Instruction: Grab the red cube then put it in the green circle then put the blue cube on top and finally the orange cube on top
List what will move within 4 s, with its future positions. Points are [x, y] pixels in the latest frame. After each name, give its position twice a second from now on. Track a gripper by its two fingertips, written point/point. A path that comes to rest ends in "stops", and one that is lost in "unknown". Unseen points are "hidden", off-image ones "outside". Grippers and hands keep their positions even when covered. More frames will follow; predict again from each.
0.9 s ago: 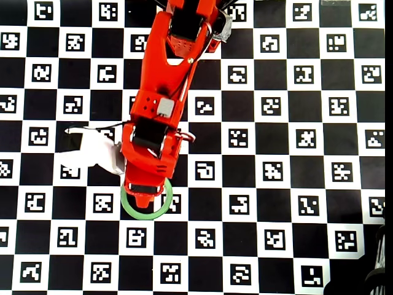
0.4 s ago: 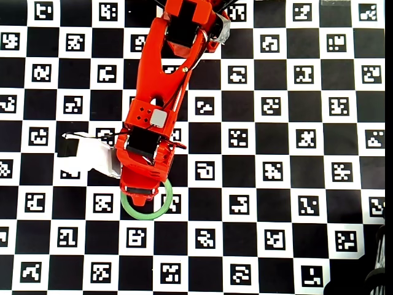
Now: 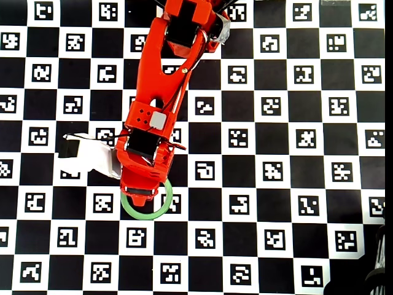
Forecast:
red robot gripper: [146, 179]/[142, 198] [146, 179]/[142, 199] [145, 178]/[136, 220] [146, 178]/[136, 222] [159, 162]/[155, 192] [173, 145]/[173, 162] [186, 128]/[191, 133] [193, 114]/[198, 117] [196, 107]/[200, 109]

